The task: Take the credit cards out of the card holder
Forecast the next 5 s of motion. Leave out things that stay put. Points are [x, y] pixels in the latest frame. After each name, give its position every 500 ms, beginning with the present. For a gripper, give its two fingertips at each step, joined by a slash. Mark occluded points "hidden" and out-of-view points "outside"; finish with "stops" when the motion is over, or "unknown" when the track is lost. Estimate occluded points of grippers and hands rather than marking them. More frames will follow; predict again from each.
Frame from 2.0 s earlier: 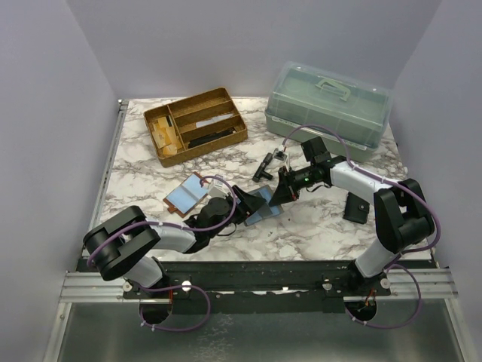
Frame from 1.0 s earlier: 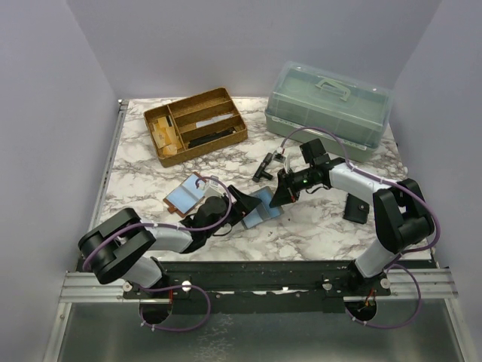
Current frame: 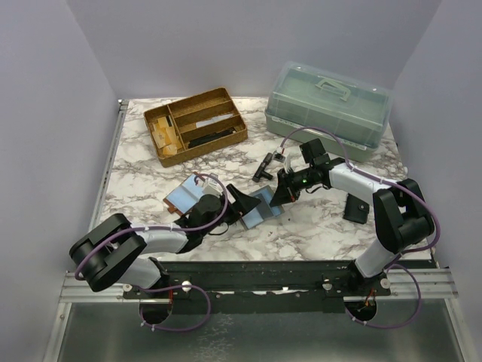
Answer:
grey card holder with blue sleeves: [260, 207] [260, 207] [260, 208] [260, 208] [260, 208] [260, 208] [260, 209] [262, 210] [267, 211] [271, 210] [273, 208]
black credit card: [262, 207] [262, 207] [261, 207] [260, 208] [252, 213] [252, 214] [252, 214] [254, 215] [259, 216] [264, 214] [266, 212]
robot's left gripper: [248, 208]/[259, 200] [254, 205]/[269, 194] [254, 205]/[266, 196] [250, 208]/[264, 199] [247, 211]/[257, 205] [248, 210]/[250, 208] [248, 210]/[248, 210] [253, 211]/[253, 211] [257, 212]/[257, 212] [264, 209]/[264, 209] [264, 208]/[264, 208]
robot's right gripper: [270, 204]/[271, 204] [270, 204]/[271, 204] [271, 204]/[271, 204] [271, 205]/[271, 204] [271, 205]/[271, 204] [271, 205]/[271, 204] [270, 205]/[271, 205] [272, 205]/[273, 203] [280, 192]/[284, 186] [278, 201]/[277, 195] [277, 202]/[276, 197]

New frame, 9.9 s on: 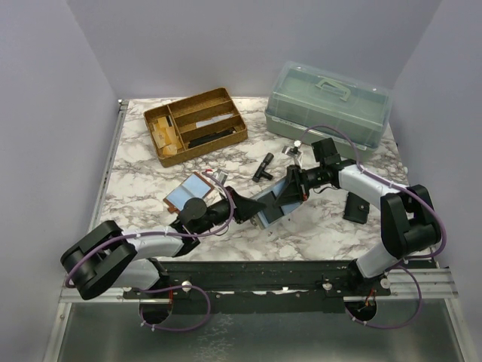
grey card holder with blue sleeves: [276, 202] [271, 205] [250, 210] [253, 219] stops
black credit card: [271, 207] [271, 207] [279, 195] [280, 193] [280, 192] [279, 193] [279, 195] [278, 195] [273, 192] hidden hidden
robot's left gripper: [266, 204]/[266, 204] [260, 208]/[260, 208] [249, 208]/[249, 208] [251, 214]/[251, 214] [227, 207]/[239, 203] [231, 200]/[243, 200] [253, 198]/[264, 200] [269, 193]/[273, 194] [273, 192]/[273, 192] [228, 128]/[228, 128] [210, 130]/[210, 130]
robot's right gripper: [274, 204]/[274, 203] [275, 203]/[275, 203] [283, 193]/[283, 193] [285, 190]/[285, 190] [285, 190]/[285, 190] [283, 191]/[283, 191] [283, 193]/[282, 193] [283, 192]/[283, 192] [284, 193]/[282, 191] [292, 182]/[295, 175] [292, 184]/[294, 177]

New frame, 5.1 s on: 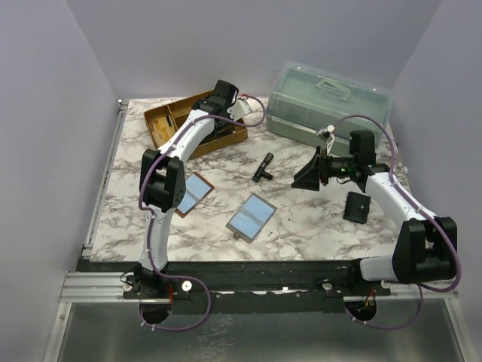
robot's left gripper: [208, 127]/[208, 127] [208, 136]/[208, 136] [204, 121]/[209, 129] [197, 112]/[208, 117] [235, 212]/[242, 211] [247, 216]/[252, 214] [245, 217]/[251, 214] [246, 217]/[252, 214] [247, 218]/[254, 214] [245, 220]/[251, 215] [234, 204]/[241, 200]
robot's right gripper: [292, 184]/[294, 177] [292, 185]/[294, 177] [292, 185]/[294, 178] [289, 186]/[292, 179] [267, 209]/[271, 205] [265, 211]/[270, 207] [261, 215]/[262, 214] [260, 215]/[264, 212] [257, 221]/[257, 221] [256, 224]/[256, 222] [265, 213]/[266, 204]

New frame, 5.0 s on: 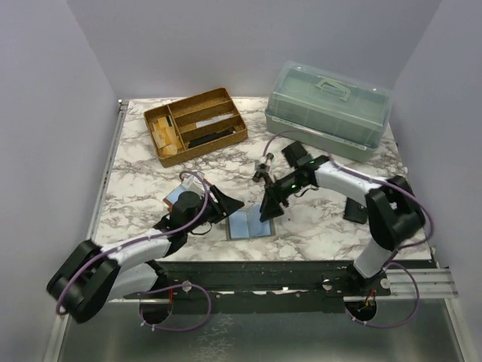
black snap card holder: [357, 207] [357, 207] [357, 207] [349, 207] [341, 207] [320, 207] [303, 200] [294, 198] [287, 202] stops
robot's left gripper: [236, 207]/[243, 202] [212, 201]/[227, 197] [217, 212]/[233, 210] [219, 214]/[234, 212] [221, 216]/[236, 213] [240, 213]/[254, 212] [272, 203]/[286, 205] [292, 195]/[294, 195] [283, 202]/[284, 202] stops
robot's right gripper: [260, 219]/[261, 211] [323, 188]/[338, 177] [354, 201]/[375, 198] [359, 209]/[380, 209] [344, 201]/[351, 201] [324, 197]/[324, 197] [308, 183]/[309, 183] [301, 186]/[301, 185] [298, 191]/[301, 181] [290, 199]/[295, 190] [286, 201]/[291, 194]

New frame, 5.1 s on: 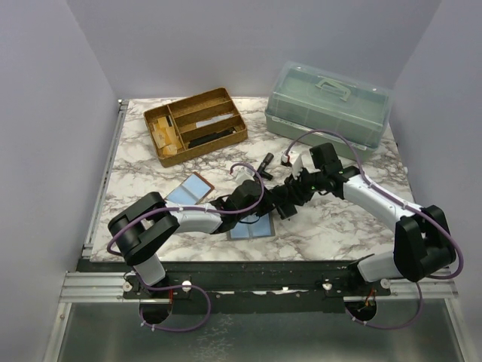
black snap card holder: [283, 202] [279, 201] [271, 203] [273, 202] [279, 200] [277, 202] [280, 204] [282, 200] [282, 193] stops
robot's left gripper: [281, 202]/[283, 201] [277, 203]/[278, 201] [270, 202]/[271, 201] [268, 204]/[269, 203] [277, 198]/[278, 199] [275, 203]/[275, 204] [279, 205]/[279, 206] [280, 196]/[281, 199] [247, 190]/[259, 191] [244, 201]/[258, 206] [251, 205]/[263, 208]
robot's right gripper: [286, 201]/[290, 194] [285, 198]/[285, 197] [297, 190]/[298, 189] [288, 201]/[291, 189] [286, 200]/[288, 191] [291, 198]/[289, 192] [293, 200]/[289, 195] [291, 198]/[290, 198] [292, 189]/[292, 189] [292, 194]/[292, 193] [299, 192]/[299, 192]

